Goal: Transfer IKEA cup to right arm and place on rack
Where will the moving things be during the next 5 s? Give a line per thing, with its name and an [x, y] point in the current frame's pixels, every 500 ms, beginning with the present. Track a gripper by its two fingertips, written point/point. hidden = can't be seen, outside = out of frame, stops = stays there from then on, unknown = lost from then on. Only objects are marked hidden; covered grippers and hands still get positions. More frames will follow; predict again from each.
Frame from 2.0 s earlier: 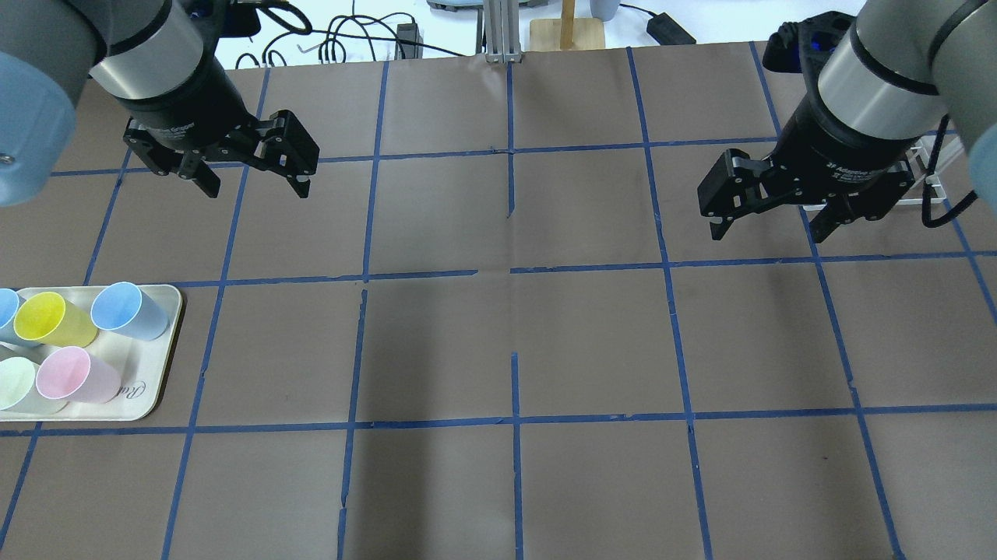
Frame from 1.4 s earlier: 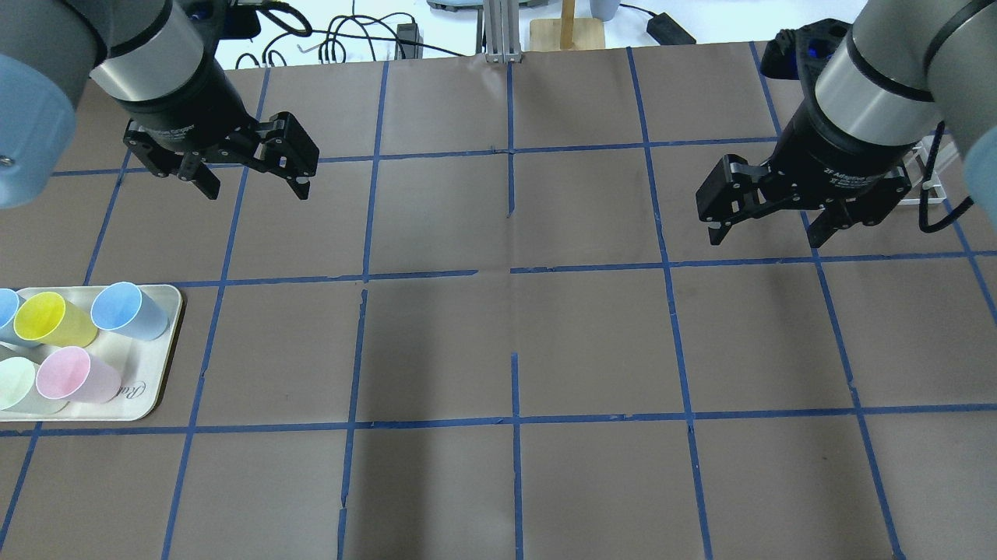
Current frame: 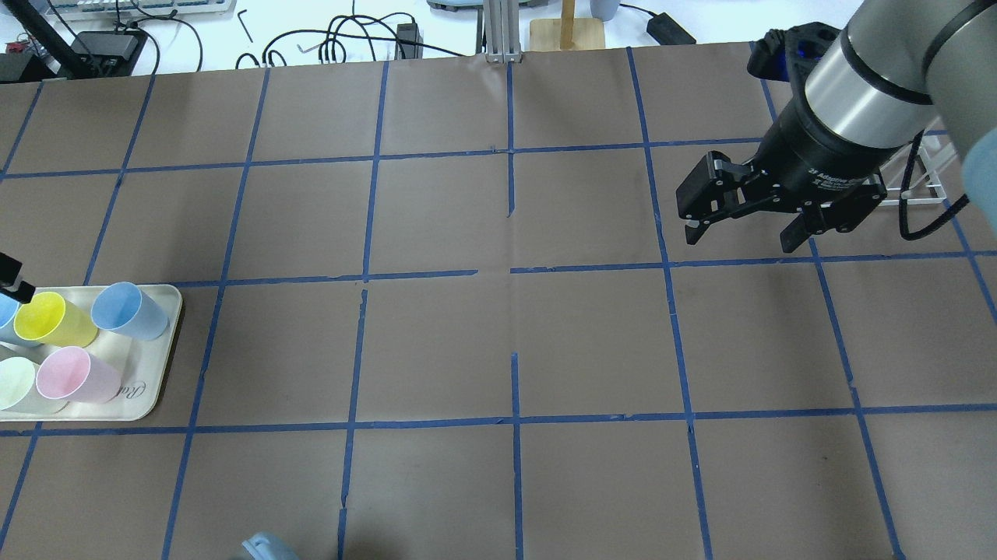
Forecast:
white plastic cup: hidden hidden hidden hidden hidden hidden hidden hidden hidden [16, 292] [204, 188]
robot's left gripper: outside/[15, 305] outside outside outside outside outside outside outside outside [13, 267]/[12, 266] [213, 196]/[212, 194]
robot's right gripper: [693, 237]/[780, 245] [691, 240]/[776, 248] [688, 240]/[773, 249] [656, 233]/[735, 249] [607, 188]/[671, 228] [622, 158]/[678, 207] [629, 114]/[670, 178] [614, 74]/[626, 157] [603, 63]/[600, 151] [586, 91]/[587, 165] [587, 82]/[580, 159]

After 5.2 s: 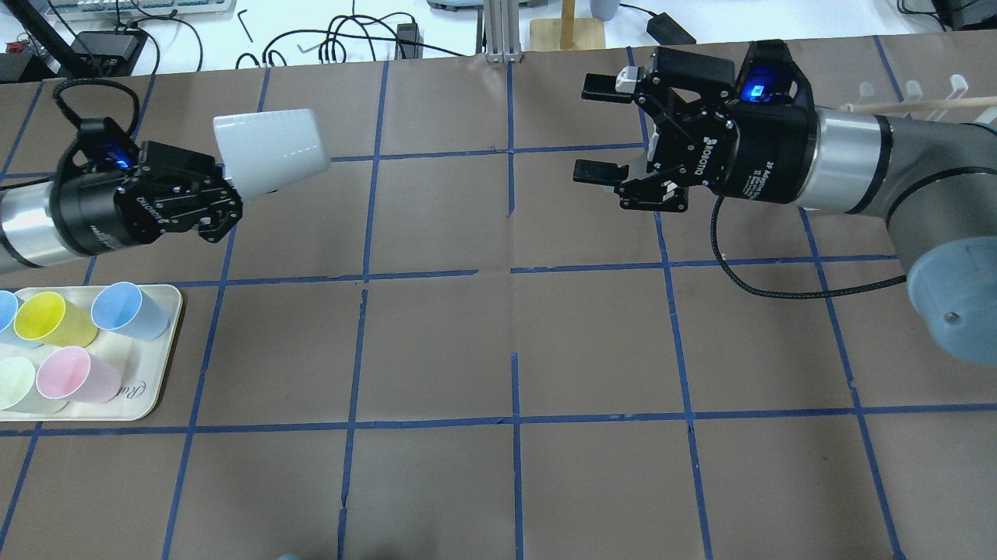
white plastic cup: [271, 151] [373, 149] [460, 160] [502, 160] [515, 159] [517, 154] [522, 145] [537, 133] [563, 138] [626, 198] [682, 230]
robot's left gripper: [271, 180]/[270, 177] [382, 174]/[381, 172] [454, 183]/[454, 181] [489, 184]/[489, 182] [507, 183]/[507, 181] [510, 183]/[510, 180] [501, 200]/[498, 159] [455, 192]/[444, 142] [363, 211]/[340, 166] [307, 223]/[313, 188] [277, 250]/[327, 233]
robot's right gripper: [583, 86]/[575, 164] [580, 77]/[566, 163] [575, 78]/[560, 170] [566, 84]/[553, 178] [549, 93]/[540, 183] [542, 99]/[535, 172] [543, 97]/[536, 167] [557, 86]/[548, 157] [597, 75]/[589, 144] [634, 149]/[660, 198] [707, 199]/[752, 230]

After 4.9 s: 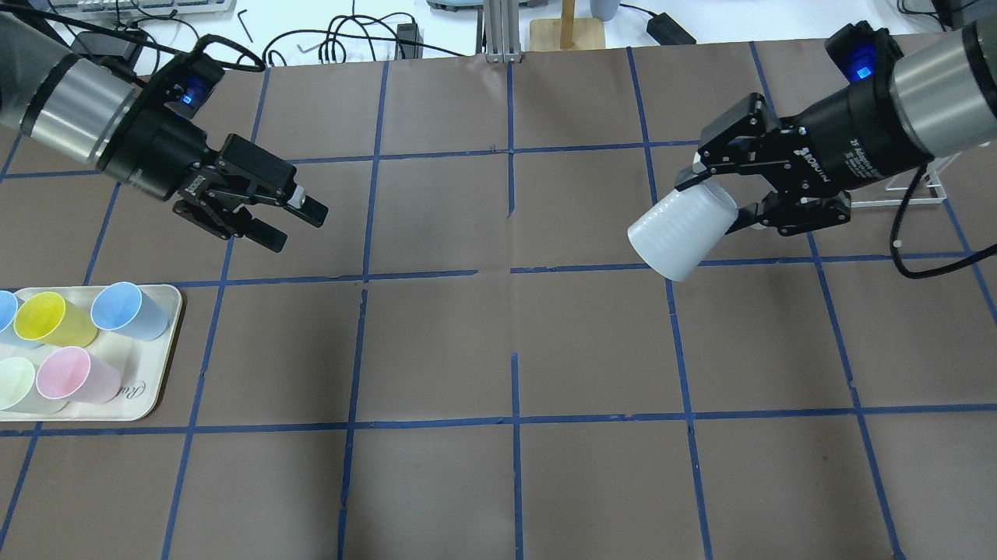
white plastic cup: [682, 230] [760, 224] [848, 205] [896, 180] [908, 160] [912, 152] [905, 140] [898, 133] [891, 138] [884, 144] [879, 150]
robot's left gripper: [283, 247]/[326, 225] [245, 230]/[313, 234] [219, 199]/[302, 200] [211, 174]/[293, 163] [200, 183]/[281, 174] [217, 185]/[298, 180] stops
robot's right gripper: [689, 190]/[730, 226] [772, 196]/[826, 214] [832, 170]/[891, 180] [886, 143]/[943, 152] [902, 131]/[955, 140] [904, 124]/[955, 135] [901, 104]/[950, 116] [894, 100]/[942, 112] [885, 109]/[931, 121] [879, 113]/[924, 125] [872, 123]/[915, 135]

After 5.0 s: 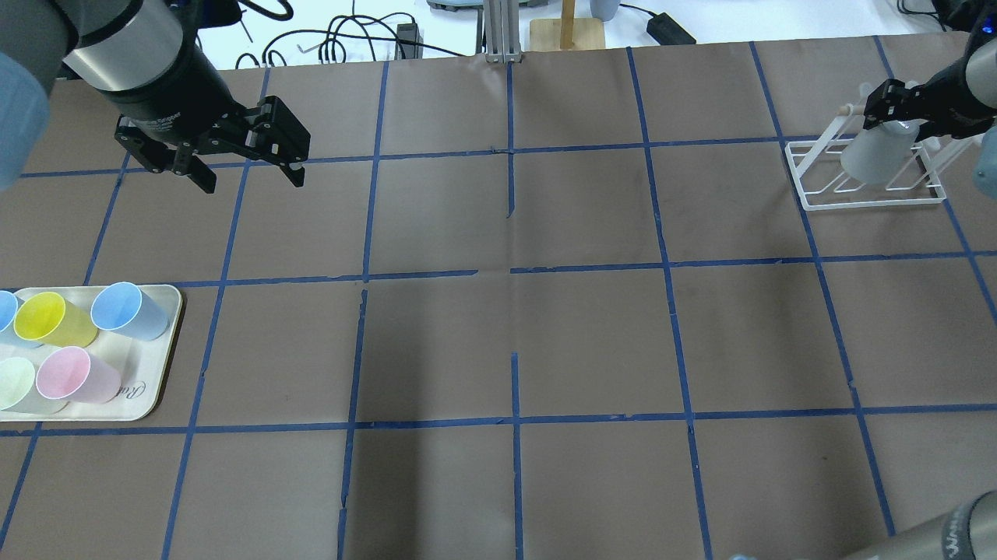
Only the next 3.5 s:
robot's right gripper: [871, 124]/[914, 135] [869, 124]/[913, 136] [868, 117]/[929, 133] [880, 116]/[948, 135] [851, 151]/[932, 167] [771, 214]/[858, 214] [746, 237]/[836, 233] [723, 252]/[812, 245]

